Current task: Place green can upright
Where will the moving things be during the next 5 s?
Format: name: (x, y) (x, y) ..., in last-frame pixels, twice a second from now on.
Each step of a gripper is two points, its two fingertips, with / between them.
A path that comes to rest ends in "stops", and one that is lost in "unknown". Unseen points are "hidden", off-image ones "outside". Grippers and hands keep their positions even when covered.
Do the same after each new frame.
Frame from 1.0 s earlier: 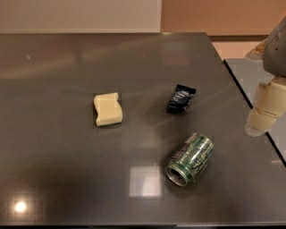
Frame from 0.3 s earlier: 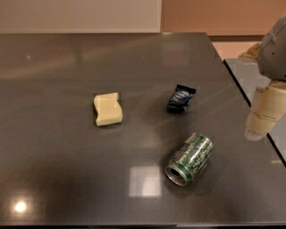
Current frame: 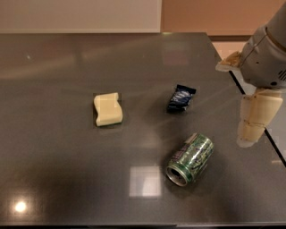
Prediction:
green soda can: (189, 159) (189, 159) (189, 159) (189, 159) (189, 159) (189, 159) (189, 159) (188, 156) (187, 152) (182, 145) (177, 137)
robot gripper: (216, 68)/(243, 145) (190, 84)/(236, 160) (170, 104)/(231, 174) (160, 121)/(230, 184) (155, 136)/(230, 192) (158, 145)/(220, 191) (167, 157)/(201, 182) (164, 152)/(197, 178) (164, 144)/(195, 175) (162, 131)/(187, 165) (159, 118)/(180, 155)

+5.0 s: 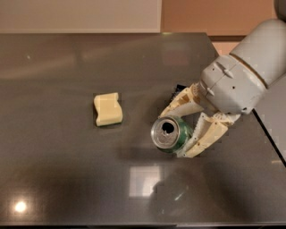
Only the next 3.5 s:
green soda can: (177, 137) (178, 137) (182, 138) (186, 138) (189, 138) (191, 138) (193, 138) (191, 136)
robot gripper: (159, 118)/(180, 155) (164, 115)/(181, 155) (172, 114)/(183, 153) (180, 116)/(187, 152) (185, 116)/(189, 150) (188, 116)/(191, 148) (191, 116)/(194, 146) (189, 115)/(192, 144)

